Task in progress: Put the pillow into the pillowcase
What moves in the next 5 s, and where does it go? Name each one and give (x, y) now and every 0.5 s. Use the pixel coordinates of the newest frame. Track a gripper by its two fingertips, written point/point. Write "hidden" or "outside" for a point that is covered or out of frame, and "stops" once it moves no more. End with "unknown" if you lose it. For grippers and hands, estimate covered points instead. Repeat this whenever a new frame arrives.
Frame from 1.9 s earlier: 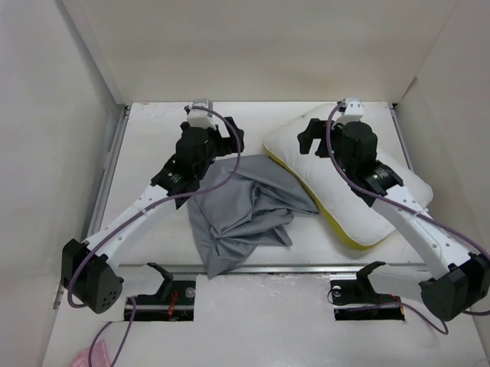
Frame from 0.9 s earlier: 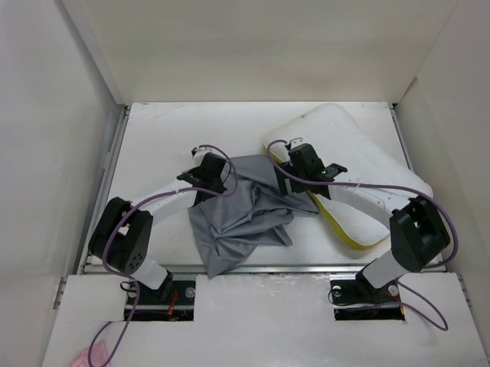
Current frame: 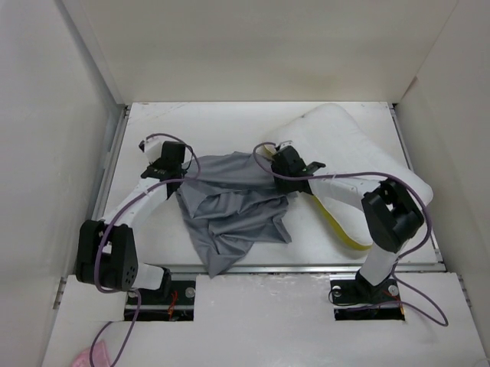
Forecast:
grey pillowcase: (234, 205) (236, 204) (236, 203) (229, 186) (228, 181) (229, 181) (230, 181) (231, 178) (201, 110) (203, 123) (212, 148)
robot's left gripper: (170, 175)/(173, 174) (190, 204)/(214, 192) (189, 227)/(202, 220) (177, 166)/(185, 161) (183, 179)/(195, 174) (194, 178)/(205, 175) (194, 178)/(203, 176) (199, 161)/(200, 160) (93, 21)/(95, 20) (172, 153)/(173, 153) (222, 170)/(249, 172)
robot's right gripper: (282, 187)/(293, 184) (285, 172)/(285, 172) (289, 164)/(289, 164) (293, 144)/(293, 144) (297, 144)/(297, 144) (303, 143)/(303, 143) (307, 143)/(307, 143) (306, 132)/(306, 132) (276, 26)/(276, 26) (268, 98)/(268, 98) (280, 122)/(301, 115)

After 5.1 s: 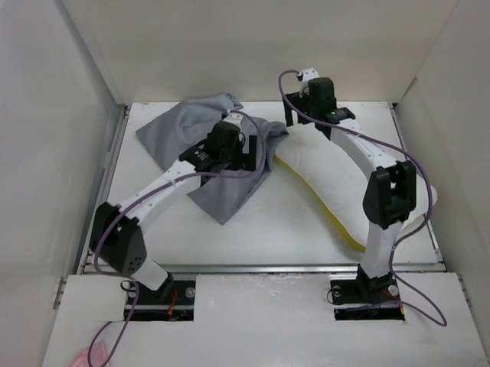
white pillow with yellow edge: (351, 177) (353, 177) (352, 177) (350, 174) (370, 178) (360, 192) (333, 202) (320, 185) (315, 190) (313, 190) (312, 197)
robot's left gripper: (226, 159)/(254, 162) (236, 160)/(259, 167) (251, 160)/(265, 165) (253, 160)/(254, 160) (254, 141)/(255, 142) (256, 141)/(257, 141) (255, 145)/(256, 145) (253, 148)/(254, 148) (253, 146)/(254, 146) (245, 145)/(246, 145) (247, 133)/(248, 133)
robot's right gripper: (288, 116)/(311, 110) (311, 143)/(335, 141) (307, 146)/(330, 144) (315, 143)/(315, 143) (355, 136)/(355, 136) (337, 163)/(337, 163) (300, 170)/(300, 170) (289, 149)/(289, 149) (261, 151)/(284, 156) (268, 124)/(289, 120) (276, 143)/(276, 143)

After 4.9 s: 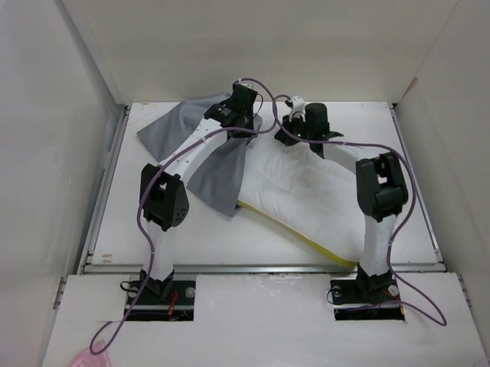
white pillow with yellow edge: (313, 193) (308, 214) (305, 219) (305, 197) (309, 186) (317, 190) (321, 200) (321, 202) (314, 198) (300, 191) (294, 189)
grey pillowcase: (207, 148) (203, 160) (199, 170) (206, 159) (209, 153) (211, 154) (213, 158) (213, 156) (212, 155) (209, 156) (205, 163)
robot's left gripper: (247, 134)/(248, 134) (245, 137)/(246, 137) (245, 140)/(246, 140) (242, 144)/(243, 144) (251, 161)/(253, 161) (250, 145)/(251, 145) (228, 159)/(256, 156) (217, 218)/(244, 216) (241, 222)/(243, 221) (267, 209)/(268, 209) (254, 223)/(280, 227)
robot's right gripper: (275, 136)/(275, 136) (257, 164)/(257, 164) (249, 176)/(249, 176) (246, 157)/(246, 157) (275, 120)/(275, 120) (282, 136)/(282, 136) (279, 141)/(298, 138) (257, 202)/(275, 187) (270, 194)/(270, 194) (252, 171)/(252, 171) (233, 173)/(246, 168)

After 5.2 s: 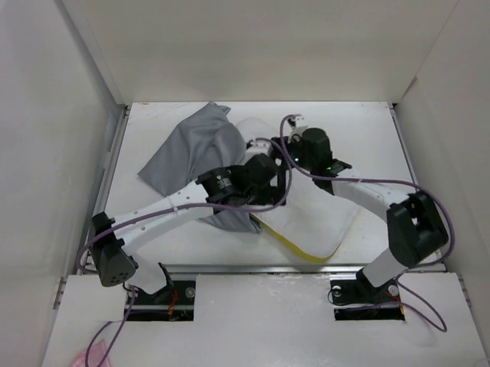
white pillow with yellow edge: (292, 189) (292, 189) (292, 189) (291, 193) (293, 209) (284, 210) (277, 210) (277, 211) (277, 211) (273, 207) (270, 203)
grey pillowcase: (203, 167) (204, 169) (203, 169) (205, 170) (204, 171) (202, 168) (200, 165) (198, 166) (198, 166) (206, 160) (228, 149)
robot's left gripper: (252, 195)/(283, 197) (231, 129)/(258, 129) (221, 140)/(232, 141) (230, 133)/(231, 133) (239, 124)/(240, 124) (255, 112)/(256, 112) (250, 128)/(278, 133) (239, 127)/(268, 131) (236, 135)/(251, 137) (248, 131)/(250, 131) (290, 132)/(292, 133)
robot's right gripper: (257, 160)/(274, 156) (277, 132)/(296, 128) (262, 132)/(280, 128) (263, 142)/(263, 142) (253, 157)/(253, 157) (240, 156)/(240, 156) (251, 147)/(256, 145) (272, 154)/(286, 150) (271, 170)/(286, 163) (267, 166)/(267, 166) (277, 157)/(277, 157)

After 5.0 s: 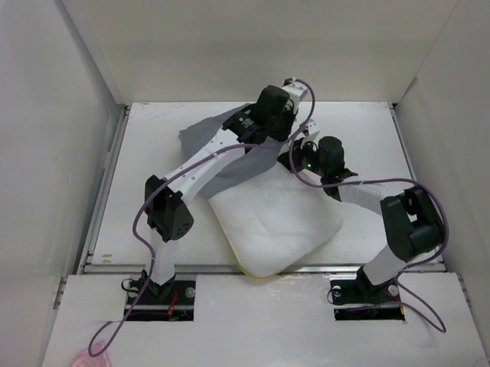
white pillow with yellow edge: (269, 203) (278, 209) (282, 213) (282, 213) (278, 206) (280, 201) (288, 207) (288, 210) (287, 211) (250, 200) (211, 185)
grey pillowcase: (229, 148) (236, 146) (237, 145) (237, 145) (235, 140) (237, 140) (233, 159) (230, 164) (227, 163) (245, 149) (260, 138)
robot's left gripper: (291, 132)/(292, 133) (292, 148)/(300, 151) (270, 138)/(287, 143) (251, 132)/(263, 135) (269, 132)/(270, 132) (285, 148)/(286, 149) (295, 193)/(296, 194) (260, 177)/(290, 184) (235, 197)/(264, 196) (221, 168)/(248, 166) (218, 154)/(247, 155)
robot's right gripper: (277, 157)/(277, 157) (288, 161)/(288, 161) (289, 164)/(289, 164) (289, 165)/(289, 165) (288, 166)/(288, 166) (286, 144)/(286, 144) (287, 154)/(287, 154) (285, 153)/(296, 153) (295, 158)/(312, 161) (268, 196)/(280, 189) (287, 166)/(301, 162)

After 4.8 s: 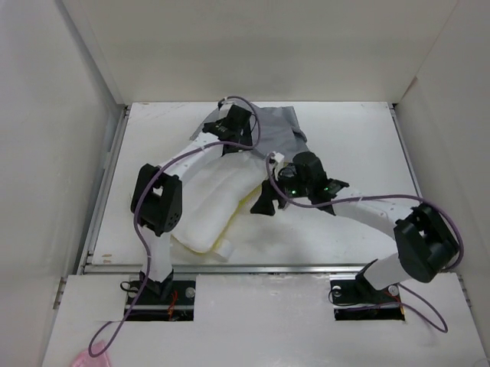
white pillow with yellow edge: (217, 191) (204, 179) (209, 174) (214, 164) (216, 162) (231, 147) (252, 138) (256, 137) (258, 136) (263, 139) (247, 118)
grey pillowcase: (261, 136) (259, 141) (262, 133) (265, 131) (269, 131) (283, 146) (303, 151) (308, 151) (308, 151) (311, 155) (315, 167)
robot's left gripper: (216, 149)/(243, 146) (235, 175)/(261, 186) (246, 177)/(252, 180) (246, 156)/(247, 156) (246, 146)/(248, 146) (260, 135)/(261, 135) (254, 149)/(272, 154) (221, 154)/(249, 157) (231, 146)/(255, 146) (251, 144)/(252, 144) (258, 109)/(259, 109)
robot's right gripper: (251, 209)/(259, 198) (301, 163)/(317, 163) (303, 167)/(319, 167) (295, 157)/(309, 155) (290, 126)/(290, 126) (276, 152)/(276, 152) (287, 168)/(297, 164) (297, 167)/(309, 164) (286, 146)/(300, 144) (289, 148)/(289, 148) (255, 108)/(255, 108)

